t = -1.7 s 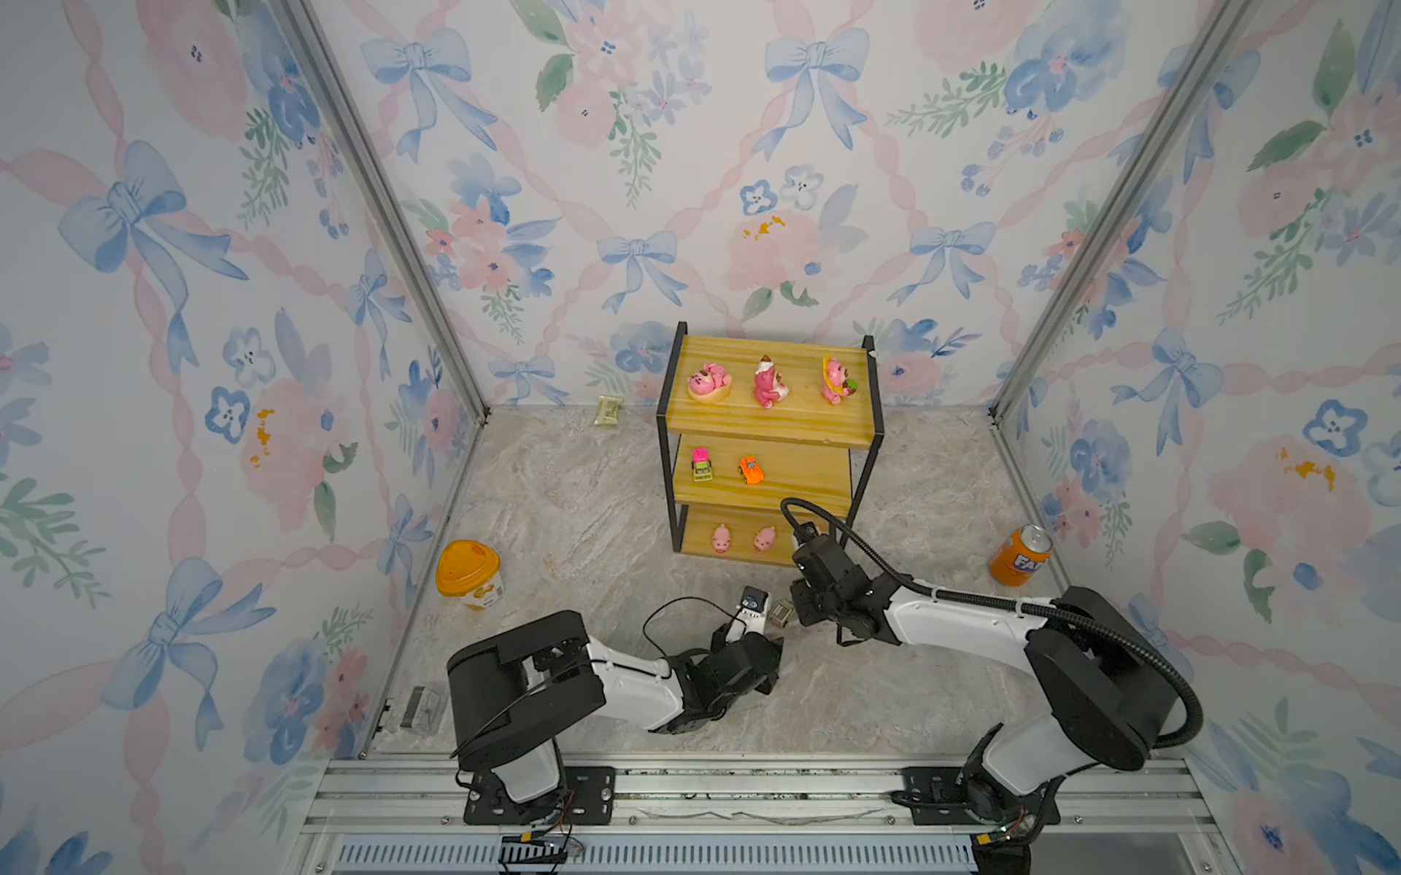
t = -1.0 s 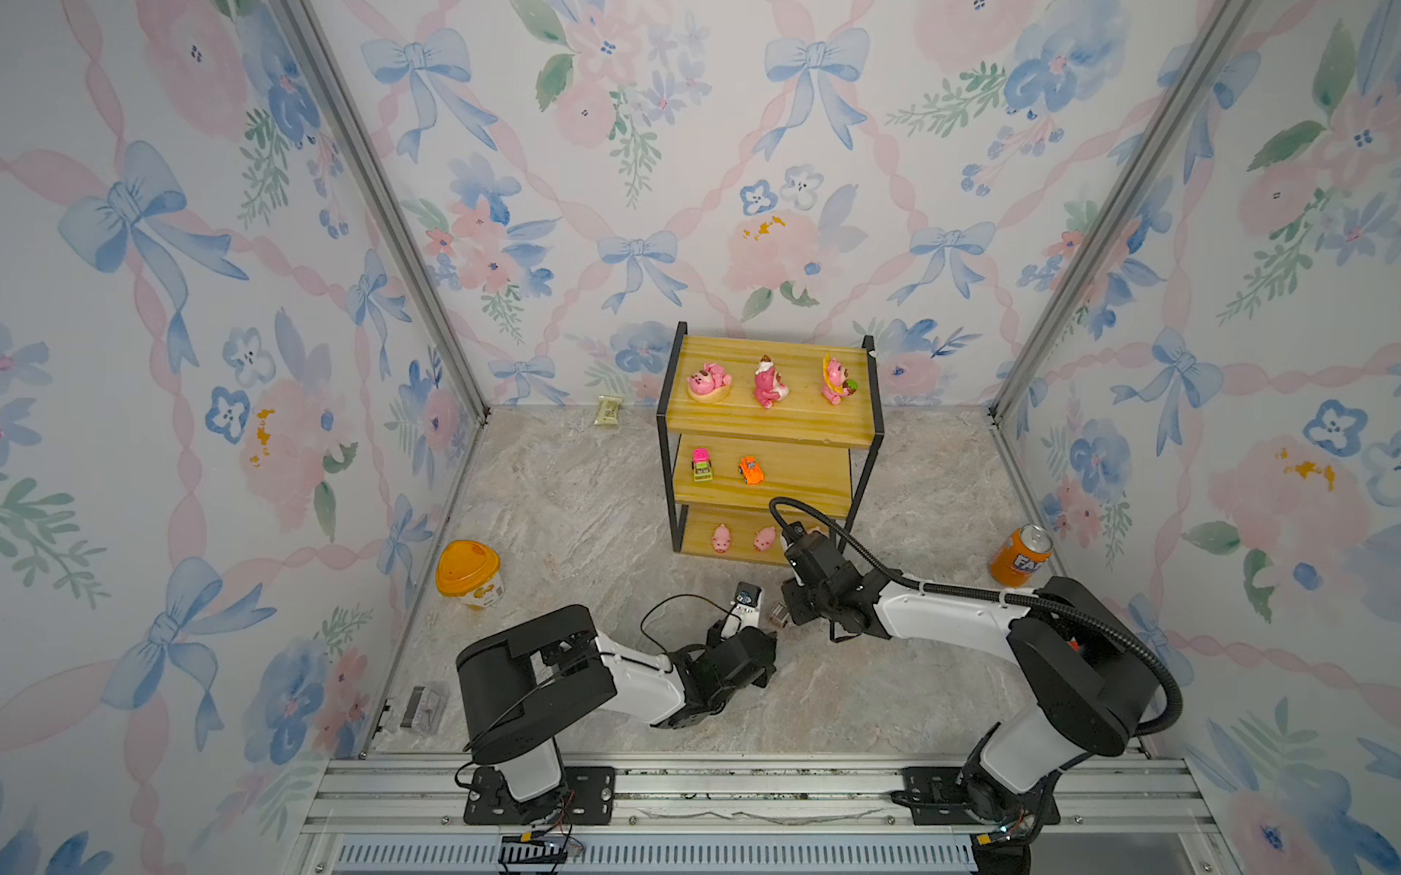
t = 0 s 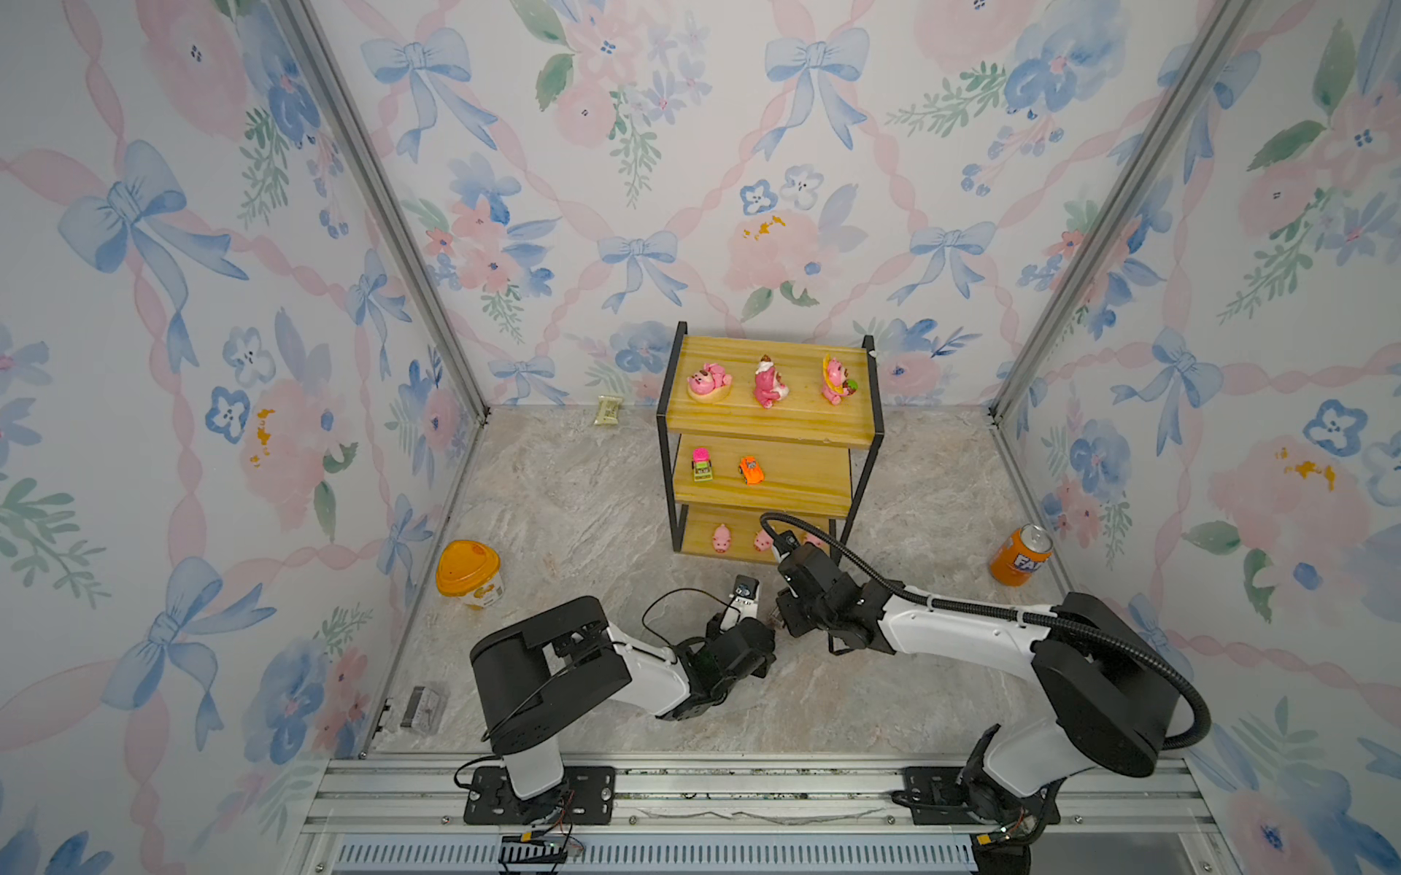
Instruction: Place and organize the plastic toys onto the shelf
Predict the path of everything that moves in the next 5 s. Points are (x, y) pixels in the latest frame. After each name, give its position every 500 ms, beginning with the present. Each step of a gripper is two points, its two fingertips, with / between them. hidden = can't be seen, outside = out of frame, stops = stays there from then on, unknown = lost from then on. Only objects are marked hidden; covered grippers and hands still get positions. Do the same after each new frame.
robot's left gripper: (743, 618)/(772, 627) (740, 613)/(769, 622) (734, 603)/(764, 612) (728, 607)/(759, 616) (741, 627)/(771, 638) (736, 617)/(766, 627) (721, 617)/(752, 626) (704, 623)/(737, 631) stops
robot's right gripper: (782, 601)/(799, 592) (787, 605)/(805, 596) (781, 640)/(797, 629) (798, 609)/(815, 601) (791, 602)/(807, 594) (783, 615)/(799, 605) (778, 616)/(803, 600) (772, 637)/(792, 620) (765, 636)/(784, 619) (767, 633)/(778, 623) (769, 619)/(780, 610)

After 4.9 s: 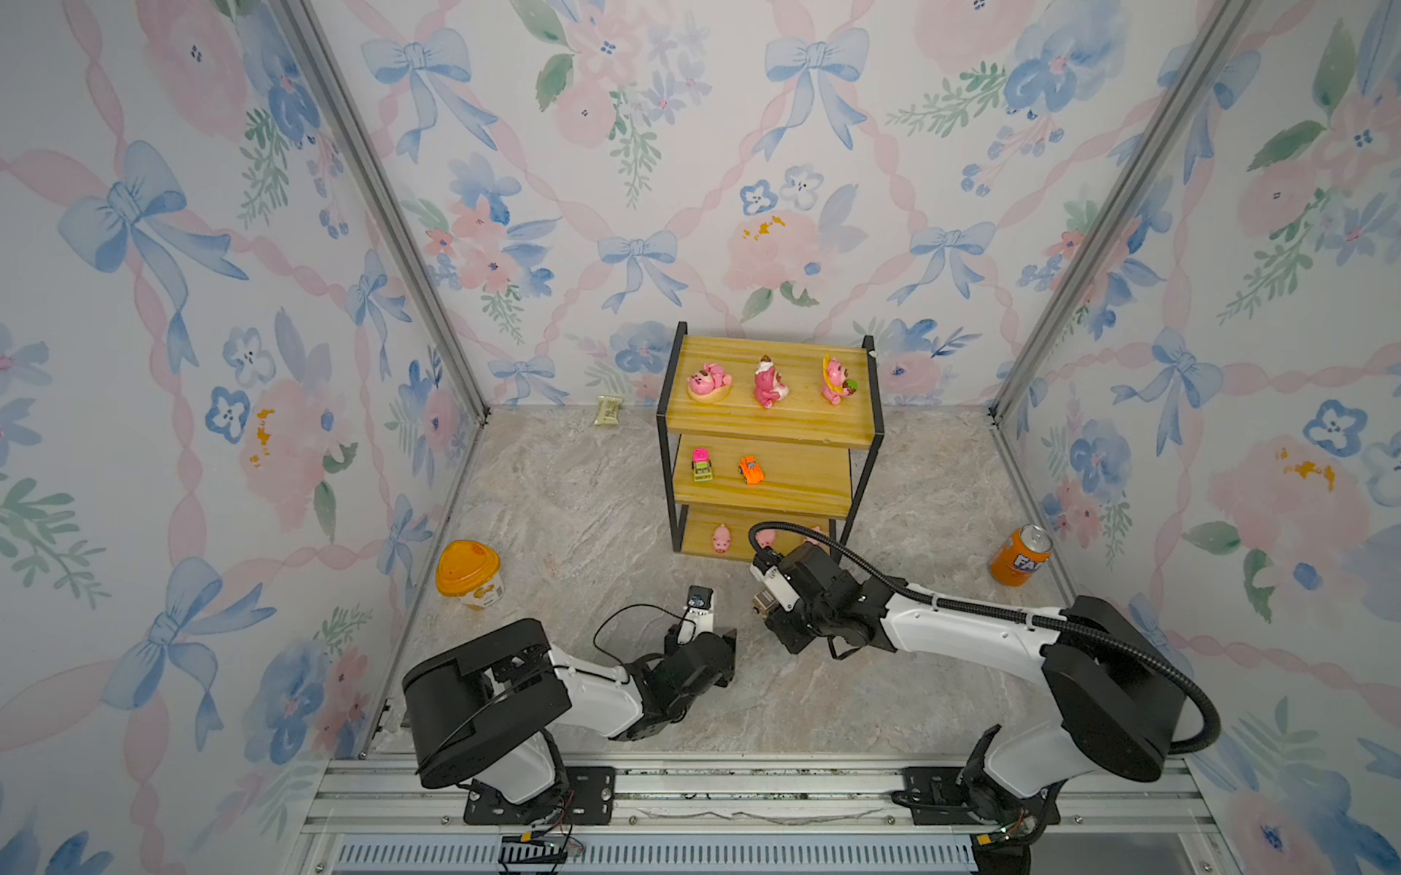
green and brown toy truck: (764, 602) (788, 555) (807, 515) (804, 500) (801, 487) (803, 486) (805, 484) (806, 482) stops
robot's right gripper: (767, 625)/(778, 616) (787, 580)/(799, 572) (808, 531)/(822, 524) (808, 517)/(823, 511) (794, 511)/(809, 506) (798, 509)/(812, 504) (801, 503)/(816, 499) (802, 500)/(817, 496) stops

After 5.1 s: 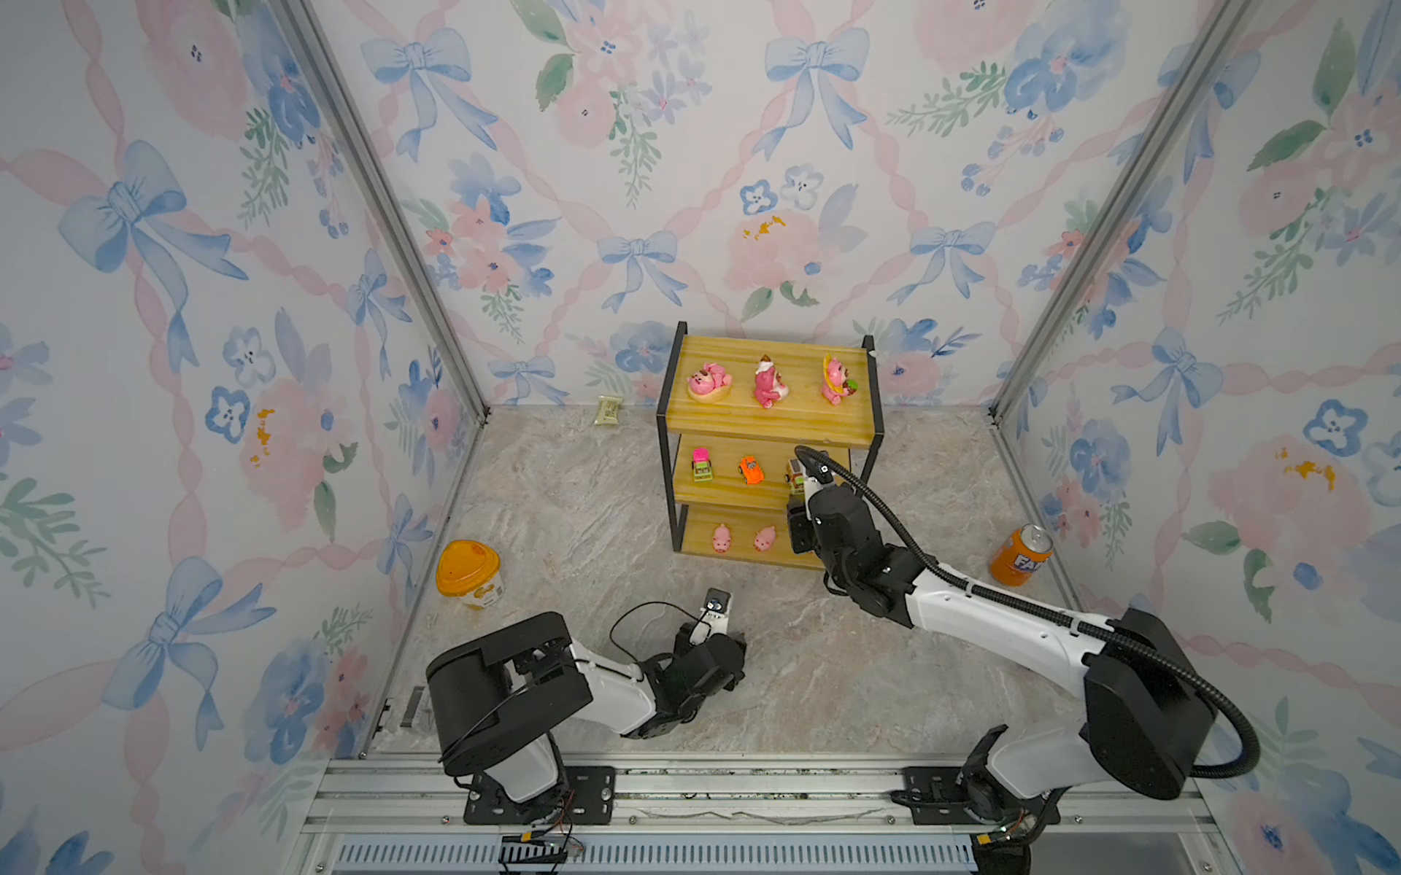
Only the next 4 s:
robot's left gripper: (710, 626)/(742, 638) (709, 627)/(741, 639) (709, 627)/(742, 639) (708, 604)/(745, 619) (647, 566)/(705, 576) (557, 553)/(618, 549) (513, 549)/(574, 545) (543, 546)/(598, 547) (548, 523)/(602, 525)
robot's right gripper: (791, 498)/(819, 492) (784, 506)/(819, 495) (821, 518)/(865, 505) (937, 525)/(992, 531) (928, 533)/(989, 540) (940, 521)/(996, 531) (931, 515)/(984, 524) (927, 521)/(979, 531) (914, 530)/(964, 536)

